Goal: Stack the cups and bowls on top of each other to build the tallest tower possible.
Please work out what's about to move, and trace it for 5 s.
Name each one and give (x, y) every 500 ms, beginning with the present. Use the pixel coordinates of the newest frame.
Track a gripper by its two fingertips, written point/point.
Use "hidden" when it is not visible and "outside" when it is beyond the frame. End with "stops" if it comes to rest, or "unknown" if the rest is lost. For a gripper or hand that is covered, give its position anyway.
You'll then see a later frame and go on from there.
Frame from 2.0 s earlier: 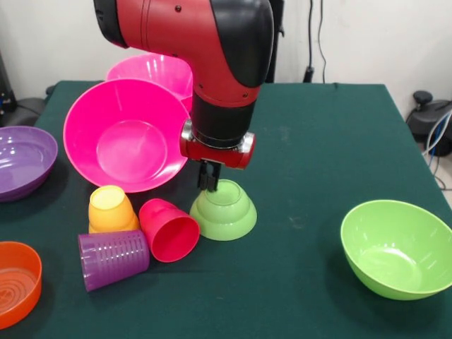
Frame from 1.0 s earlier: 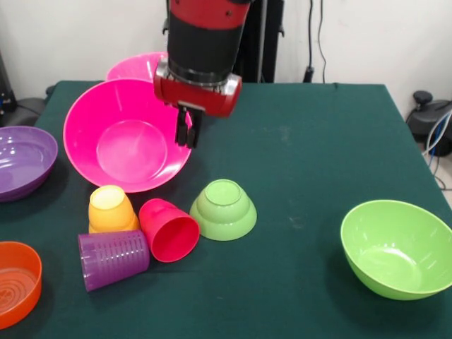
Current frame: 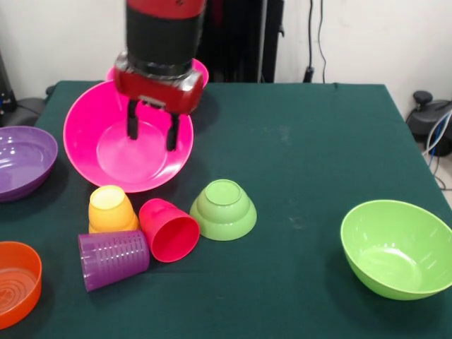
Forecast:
red plastic cup: (169, 230) (169, 230) (169, 230) (169, 231) (167, 244) (177, 243) (188, 237) stops
purple translucent cup: (113, 259) (113, 259) (113, 259) (113, 259) (104, 267) (102, 273) stops
gripper: (170, 149)/(142, 140) (147, 170)/(122, 161) (197, 132)/(172, 122) (178, 192)/(152, 182) (143, 226)/(116, 214) (143, 240)/(116, 229) (146, 231)/(118, 219) (165, 219)/(136, 205) (235, 228)/(208, 217) (245, 245)/(220, 233) (231, 244)/(208, 232)

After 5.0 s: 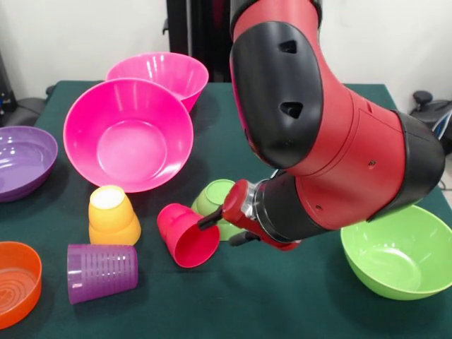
red plastic cup: (189, 236) (189, 236) (188, 235) (186, 232) (183, 228) (185, 226) (184, 219) (185, 208) (174, 191) (157, 208) (147, 221)
gripper: (231, 244)/(208, 232) (217, 239)/(195, 226) (215, 239)/(193, 226) (207, 240)/(185, 228) (201, 238)/(180, 226) (176, 223)/(176, 223) (168, 222)/(168, 222) (177, 201)/(177, 201) (152, 173)/(152, 173) (133, 185)/(133, 185) (111, 195)/(111, 195)

